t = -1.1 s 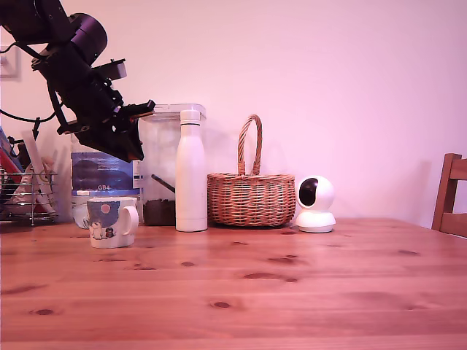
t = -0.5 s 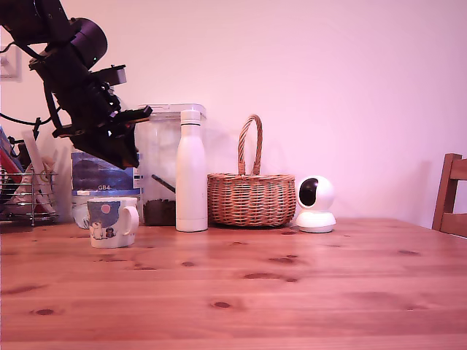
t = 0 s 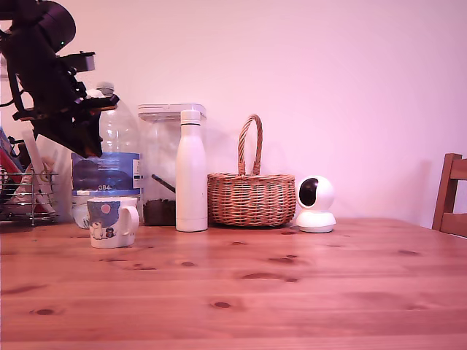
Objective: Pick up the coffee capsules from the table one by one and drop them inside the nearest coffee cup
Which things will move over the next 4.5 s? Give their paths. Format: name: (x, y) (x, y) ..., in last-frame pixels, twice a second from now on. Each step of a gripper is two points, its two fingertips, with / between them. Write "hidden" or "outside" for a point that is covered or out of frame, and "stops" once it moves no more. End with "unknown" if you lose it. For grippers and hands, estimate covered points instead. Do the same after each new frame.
brown coffee capsule: (91, 151) (89, 155) (96, 160) (105, 162) (106, 176) (106, 179) hidden hidden hidden hidden
black robot gripper: (85, 157)/(99, 156) (83, 162)/(98, 161) (90, 166)/(104, 166) (99, 167)/(113, 167) (100, 180)/(113, 181) (98, 179)/(115, 180) (104, 174)/(120, 175) (116, 157)/(120, 156) (106, 118)/(109, 116) (76, 77)/(80, 73)

